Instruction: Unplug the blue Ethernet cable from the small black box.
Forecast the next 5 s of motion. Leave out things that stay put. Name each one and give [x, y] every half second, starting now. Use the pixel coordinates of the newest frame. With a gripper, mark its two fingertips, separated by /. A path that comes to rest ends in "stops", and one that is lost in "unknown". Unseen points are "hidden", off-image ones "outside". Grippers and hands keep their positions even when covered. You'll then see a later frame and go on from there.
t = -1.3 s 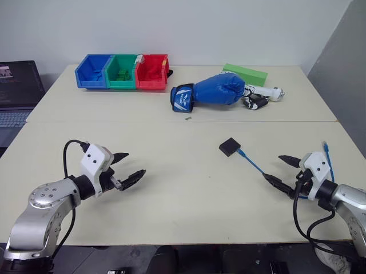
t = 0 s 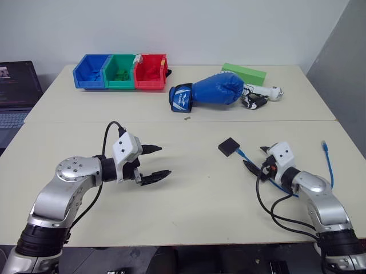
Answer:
small black box: [229, 147] [229, 147] [230, 148] [217, 151] [201, 153] [196, 152] [193, 153] [190, 156] [189, 154] [187, 152] [186, 151]
blue Ethernet cable: [293, 174] [293, 174] [294, 174] [288, 169] [278, 164] [273, 163] [270, 163] [268, 163] [266, 163] [264, 162] [262, 163]
left gripper: [162, 148]/[172, 171] [165, 148]/[174, 170] [164, 149]/[174, 169] [171, 152]/[179, 166] [183, 153]/[190, 162] [192, 151]/[196, 157] [195, 153]/[198, 157] [192, 155]/[194, 160] [191, 154]/[193, 159] [190, 152]/[191, 157] [189, 151]/[190, 157]
right gripper: [260, 147]/[242, 160] [247, 147]/[234, 156] [241, 149]/[235, 154] [227, 148]/[226, 152] [212, 147]/[211, 151] [207, 145]/[206, 150] [204, 146]/[203, 154] [203, 149]/[203, 164] [203, 147]/[202, 160] [203, 144]/[200, 156] [201, 142]/[198, 152]

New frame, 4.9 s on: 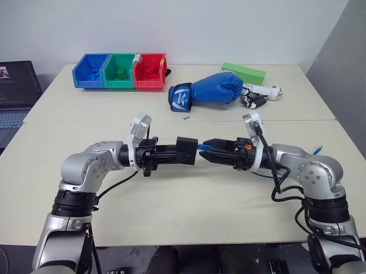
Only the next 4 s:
small black box: [186, 151] [186, 152] [186, 152] [180, 151] [172, 149] [164, 143] [151, 129] [128, 132] [123, 135]
blue Ethernet cable: [263, 162] [262, 163] [262, 163] [271, 163] [281, 164] [288, 165] stops
left gripper: [189, 151]/[190, 156] [188, 152]/[190, 157] [188, 152]/[190, 158] [182, 151]/[184, 157] [175, 148]/[177, 154] [167, 143]/[170, 148] [153, 128]/[158, 132] [127, 130]/[136, 133] [116, 136]/[137, 141]
right gripper: [202, 142]/[199, 153] [200, 143]/[197, 152] [198, 145]/[196, 151] [213, 144]/[210, 147] [230, 140]/[228, 143] [243, 136]/[239, 140] [233, 133]/[223, 147] [203, 135]/[196, 153] [206, 134]/[198, 152]

